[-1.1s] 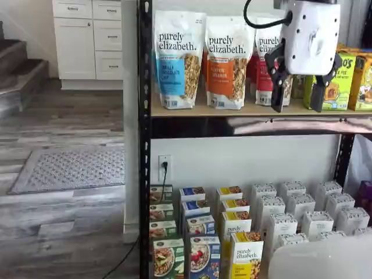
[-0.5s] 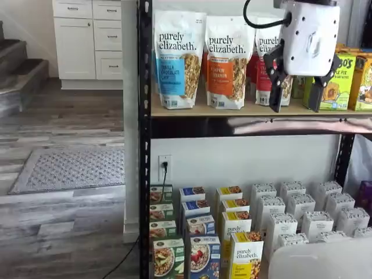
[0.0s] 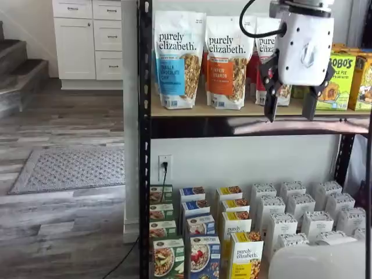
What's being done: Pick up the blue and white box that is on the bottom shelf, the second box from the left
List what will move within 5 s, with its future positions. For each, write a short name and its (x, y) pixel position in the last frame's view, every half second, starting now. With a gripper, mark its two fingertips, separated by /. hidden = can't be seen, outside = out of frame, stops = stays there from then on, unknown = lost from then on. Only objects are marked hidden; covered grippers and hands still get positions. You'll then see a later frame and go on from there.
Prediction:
robot gripper: (270, 121)/(309, 120) (265, 134)/(303, 132) (259, 146)/(296, 144) (253, 160)/(289, 158) (245, 177)/(279, 175) (236, 189)/(269, 187) (227, 200)/(259, 199) (217, 192)/(249, 191) (206, 169)/(240, 169) (212, 168)/(245, 168) (217, 166)/(250, 167)

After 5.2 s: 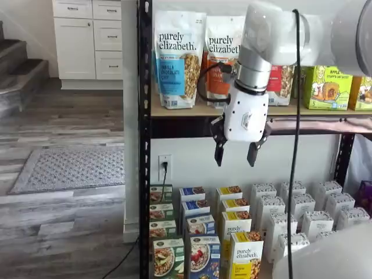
robot gripper: (219, 166)/(252, 166) (215, 182)/(247, 181) (212, 195)/(243, 194) (210, 208)/(239, 207) (208, 219)/(237, 217) (206, 226)/(234, 223) (205, 231)/(232, 229) (204, 236)/(230, 235) (202, 240)/(228, 237) (201, 243)/(227, 241) (200, 246)/(226, 243)

